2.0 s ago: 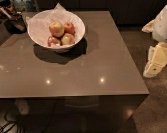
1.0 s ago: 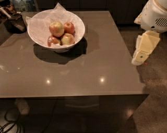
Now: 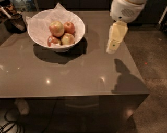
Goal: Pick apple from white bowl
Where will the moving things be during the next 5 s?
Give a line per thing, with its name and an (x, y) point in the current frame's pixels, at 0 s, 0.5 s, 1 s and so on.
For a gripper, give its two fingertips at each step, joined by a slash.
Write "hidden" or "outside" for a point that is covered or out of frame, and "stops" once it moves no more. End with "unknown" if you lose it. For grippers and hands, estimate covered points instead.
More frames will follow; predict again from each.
robot gripper: (110, 51)/(111, 14) (102, 48)/(103, 13) (91, 41)/(93, 9) (83, 34)/(84, 5) (81, 32)/(82, 3) (73, 31)/(75, 5) (66, 29)/(67, 7) (63, 29)/(64, 8) (61, 29)/(62, 9) (60, 31)/(61, 11) (59, 32)/(60, 14)

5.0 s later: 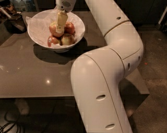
robot gripper: (59, 32)/(60, 14) (58, 34)/(59, 16) (57, 36)/(58, 18) (57, 37)/(57, 20) (57, 39)/(58, 22) (57, 39)/(58, 23) stops

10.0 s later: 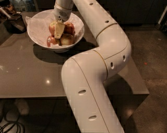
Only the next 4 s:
yellow-red apple: (57, 29) (57, 29) (56, 29) (56, 28) (54, 26) (52, 24) (51, 22) (50, 20) (49, 18)
robot gripper: (57, 38)/(58, 24) (57, 40)/(57, 22) (56, 39)/(57, 23) (55, 38)/(56, 23) (54, 35)/(55, 21) (52, 33)/(53, 19) (50, 31)/(51, 16) (49, 29)/(51, 14) (48, 27)/(50, 12)

